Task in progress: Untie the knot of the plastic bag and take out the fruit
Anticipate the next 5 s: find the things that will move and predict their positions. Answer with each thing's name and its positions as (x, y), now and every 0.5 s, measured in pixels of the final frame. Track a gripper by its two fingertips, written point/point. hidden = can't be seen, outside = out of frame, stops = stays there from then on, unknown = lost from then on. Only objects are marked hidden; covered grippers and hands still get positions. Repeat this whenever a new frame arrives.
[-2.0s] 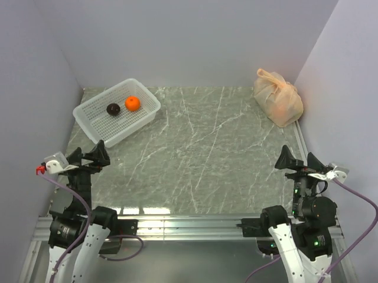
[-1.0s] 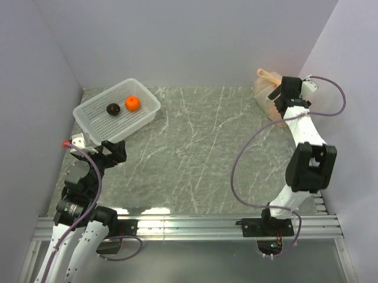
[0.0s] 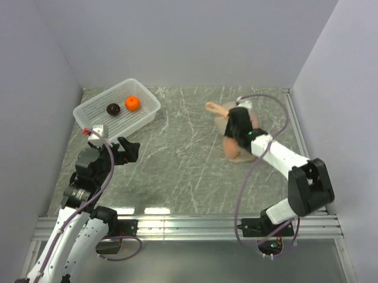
translucent orange plastic bag: (237, 131) (190, 161) (188, 164) (190, 165) (192, 162) (195, 159) (195, 159) (193, 160) (196, 159) stops
robot's left gripper: (119, 145)/(139, 143) (136, 148)/(152, 147) (164, 154)/(182, 156) (175, 161)/(187, 164) (180, 160)/(180, 160) (153, 156)/(153, 156) (157, 159)/(157, 159) (154, 160)/(154, 160) (149, 156)/(149, 156) (162, 146)/(179, 145) (166, 168)/(183, 164)
robot's right gripper: (230, 129)/(230, 129) (201, 172)/(202, 172) (203, 169)/(216, 166) (202, 167)/(211, 165) (212, 165)/(212, 165) (236, 160)/(237, 160) (212, 153)/(223, 149) (211, 153)/(211, 153) (241, 148)/(241, 148) (231, 152)/(231, 152) (230, 152)/(230, 152)

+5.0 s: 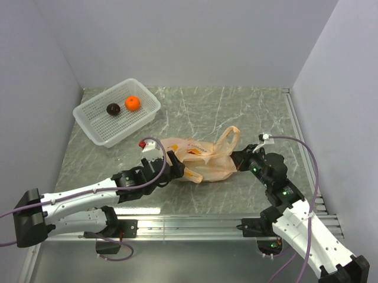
translucent orange plastic bag: (199, 159) (198, 159) (194, 157) (191, 159) (193, 159) (190, 160) (190, 160) (191, 161) stops
robot's left gripper: (166, 169)/(183, 165) (158, 155)/(158, 155) (151, 154)/(151, 154) (154, 152)/(154, 152) (153, 154)/(153, 154) (152, 151)/(152, 151) (142, 148)/(158, 148) (149, 139)/(166, 144) (174, 151)/(188, 163) (188, 150)/(200, 166) (194, 174)/(200, 182)
robot's right gripper: (230, 152)/(230, 152) (240, 150)/(240, 150) (241, 145)/(245, 145) (207, 152)/(217, 145) (189, 166)/(196, 156) (192, 180)/(192, 180) (188, 189)/(192, 182) (188, 154)/(197, 142) (198, 147)/(199, 146) (197, 146)/(197, 146) (205, 140)/(205, 140)

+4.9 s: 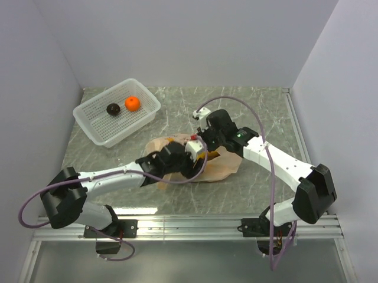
translucent orange plastic bag: (193, 159) (194, 164) (195, 165) (198, 166) (200, 167) (201, 165) (199, 165) (197, 165) (197, 166) (197, 164) (199, 163)
yellow banana bunch: (204, 158) (202, 157) (200, 158) (201, 161) (201, 165) (203, 161) (204, 161) (204, 163) (204, 164) (202, 159) (204, 159)
robot's left gripper: (195, 162)/(203, 172) (188, 207)/(191, 210) (186, 178)/(202, 186) (162, 175)/(180, 175) (154, 174)/(169, 172) (162, 164)/(181, 165) (177, 153)/(197, 157) (184, 158)/(201, 159) (189, 163)/(203, 164) (190, 159)/(200, 160) (186, 162)/(196, 165)
robot's right gripper: (203, 144)/(203, 144) (217, 127)/(217, 127) (203, 125)/(217, 121) (214, 165)/(219, 164) (233, 170)/(233, 170) (218, 158)/(231, 156) (223, 160)/(234, 158) (225, 167)/(235, 166) (222, 168)/(232, 168) (221, 167)/(231, 166) (236, 156)/(236, 156)

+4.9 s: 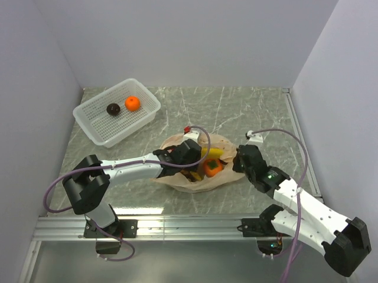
yellow banana bunch: (205, 160) (200, 154) (210, 150) (200, 132) (138, 108) (105, 115) (96, 123) stops
red apple: hidden (188, 155) hidden (187, 153) (188, 152) (188, 152) (188, 152) hidden hidden hidden (168, 126)
robot's left gripper: (188, 161)/(197, 164) (178, 159)/(188, 161) (197, 154)/(205, 158) (184, 116)/(193, 117) (115, 110)/(123, 106) (101, 117)/(119, 109) (177, 124)/(197, 130) (184, 149)/(203, 157) (179, 147)/(196, 153) (183, 150)/(197, 157) (187, 138)/(200, 147)
robot's right gripper: (234, 159)/(235, 159) (239, 154)/(239, 154) (230, 162)/(230, 162) (228, 159)/(228, 159) (227, 161)/(227, 161) (226, 161)/(228, 161) (224, 162)/(226, 162) (224, 163)/(226, 162) (224, 162)/(226, 162) (226, 161)/(228, 161) (228, 162)/(229, 162)

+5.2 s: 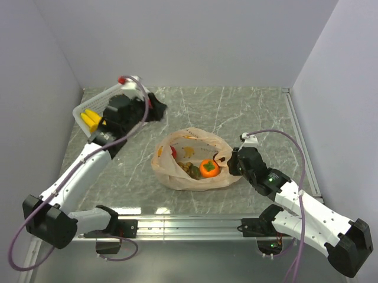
translucent orange plastic bag: (194, 159) (194, 159) (194, 159) (196, 161) (192, 172) (190, 173) (187, 171) (189, 169) (194, 170) stops
red apple: (147, 105) (115, 120) hidden (145, 111) (145, 111) (145, 111) (145, 111) (145, 111) (145, 111) (145, 111) hidden
brown longan bunch with leaves: (188, 170) (188, 170) (188, 170) hidden hidden hidden hidden (185, 179) (193, 167) (191, 144) (159, 98)
orange persimmon with green calyx: (209, 169) (209, 169) (209, 169) (210, 169) (203, 175) (200, 176) (199, 175) (201, 175) (204, 179) (206, 182) (207, 182)
red round fruit: (169, 153) (169, 153) (169, 153) (170, 153) hidden hidden hidden (167, 157) hidden hidden (174, 163)
dark purple fig: (219, 159) (219, 159) (219, 159) (219, 160) (211, 166) (210, 167) (208, 167) (210, 166) (212, 170) stops
robot's left gripper: (151, 105)/(166, 106) (105, 117)/(121, 108) (129, 103)/(148, 98) (199, 152)/(214, 160) (172, 194)/(186, 197) (169, 176)/(188, 174) (160, 176)/(178, 172) (180, 170)/(182, 169) (197, 163)/(199, 164) (195, 144)/(198, 145) (155, 84)/(158, 84)
robot's right gripper: (228, 162)/(229, 162) (225, 163)/(228, 163) (223, 163)/(229, 163) (225, 169)/(231, 169) (224, 169)/(230, 169) (222, 169)/(228, 169) (220, 169)/(225, 169) (218, 170)/(224, 169) (225, 169)/(227, 169) stops

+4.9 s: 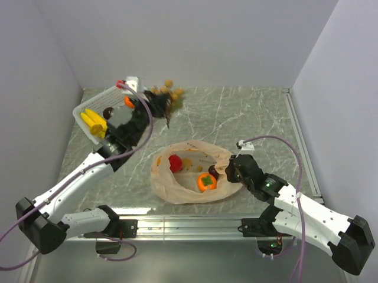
brown longan bunch with leaves: (167, 100) (124, 93) (121, 114) stops
orange persimmon with green calyx: (207, 182) (207, 182) (207, 182) (207, 182) (207, 182) (207, 182) (202, 170) (188, 140) (137, 98) (129, 108) (134, 114)
dark purple fig: (214, 172) (214, 172) (214, 172) (214, 172) (214, 172) hidden hidden (209, 176) stops
robot's left gripper: (165, 93)/(168, 93) (114, 87)/(117, 86) (106, 97)/(123, 87) (175, 125)/(193, 129) (197, 165)/(216, 174) (194, 177)/(212, 183) (194, 174)/(212, 179) (187, 144)/(206, 150) (116, 102)/(132, 94) (108, 101)/(125, 92) (139, 102)/(159, 99)

